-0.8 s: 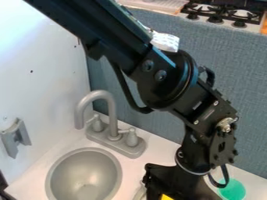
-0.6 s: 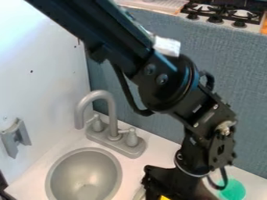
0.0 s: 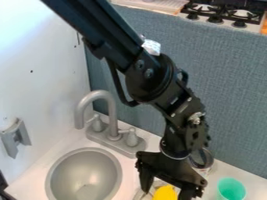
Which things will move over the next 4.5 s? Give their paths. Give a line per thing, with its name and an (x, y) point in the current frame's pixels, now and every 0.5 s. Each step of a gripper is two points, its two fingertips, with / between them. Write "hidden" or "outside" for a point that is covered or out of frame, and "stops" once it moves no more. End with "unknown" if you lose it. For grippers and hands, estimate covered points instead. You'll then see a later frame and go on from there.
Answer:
yellow toy: (164, 197) (164, 197) (164, 197) (164, 197) (158, 191) hidden hidden hidden hidden hidden
black robot gripper: (146, 193)/(182, 198) (143, 193)/(174, 198) (148, 197)/(178, 198) (149, 198)/(178, 198) (144, 193)/(172, 198) outside outside outside outside (87, 198)/(118, 198)

